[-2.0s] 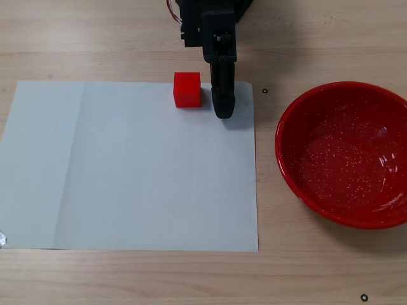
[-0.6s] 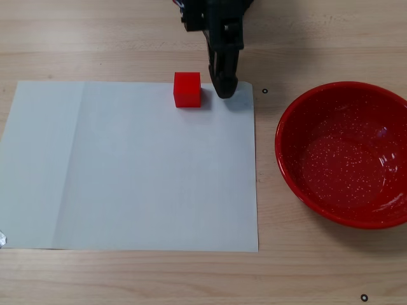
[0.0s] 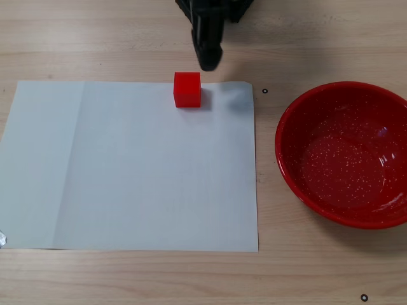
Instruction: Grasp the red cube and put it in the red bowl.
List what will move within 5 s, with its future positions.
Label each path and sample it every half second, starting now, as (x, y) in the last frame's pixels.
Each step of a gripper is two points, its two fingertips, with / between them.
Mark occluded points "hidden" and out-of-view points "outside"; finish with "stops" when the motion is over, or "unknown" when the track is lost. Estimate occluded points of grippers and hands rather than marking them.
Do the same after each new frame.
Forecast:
red cube: (187, 90) (187, 90) (187, 90) (187, 90) (187, 90) (187, 90) (187, 90) (186, 84) (185, 77) (214, 80) (263, 91)
black robot gripper: (209, 69)/(208, 66) (194, 68)/(194, 62) (188, 78)/(189, 62) (189, 94)/(188, 67) (189, 111)/(188, 72) (189, 117)/(188, 76) (189, 120)/(188, 80) (186, 112)/(186, 75) (184, 103)/(184, 69) (216, 105)/(209, 72) (272, 115)/(253, 80)

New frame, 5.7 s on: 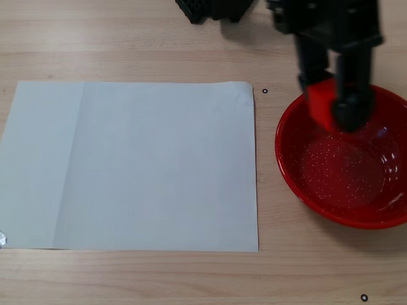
red cube: (331, 105) (353, 144) (375, 182) (370, 186) (358, 181) stops
black robot gripper: (350, 128)/(315, 92) (369, 145)/(330, 112) (388, 162)/(345, 131) (383, 153)/(353, 133) (372, 138)/(359, 129) (315, 121)/(308, 116) (251, 113)/(249, 109) (226, 114)/(225, 110) (225, 125)/(224, 121) (227, 129)/(226, 125) (231, 123)/(230, 119)

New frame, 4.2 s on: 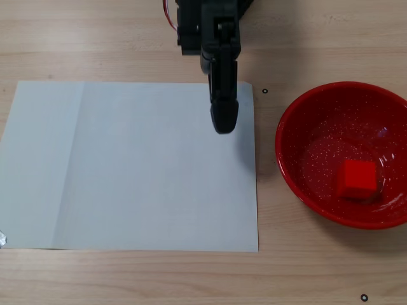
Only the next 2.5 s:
black robot gripper: (225, 132)/(224, 128) (228, 127)/(227, 123) (226, 122)/(226, 118) (220, 119)/(220, 115) stops

